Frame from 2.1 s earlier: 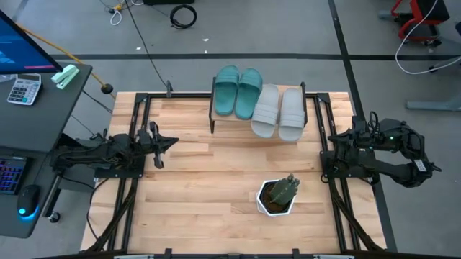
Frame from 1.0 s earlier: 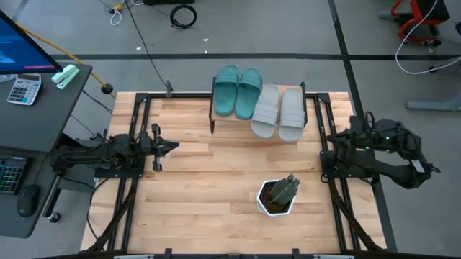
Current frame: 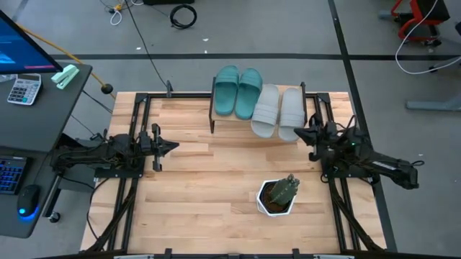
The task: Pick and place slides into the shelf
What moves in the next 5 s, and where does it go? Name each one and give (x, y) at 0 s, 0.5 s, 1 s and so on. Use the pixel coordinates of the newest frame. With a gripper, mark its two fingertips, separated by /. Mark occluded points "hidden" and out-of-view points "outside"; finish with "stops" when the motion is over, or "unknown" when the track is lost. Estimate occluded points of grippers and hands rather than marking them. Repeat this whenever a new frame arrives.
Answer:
robot's right gripper: (295, 130)/(295, 130) (290, 140)/(290, 140) stops

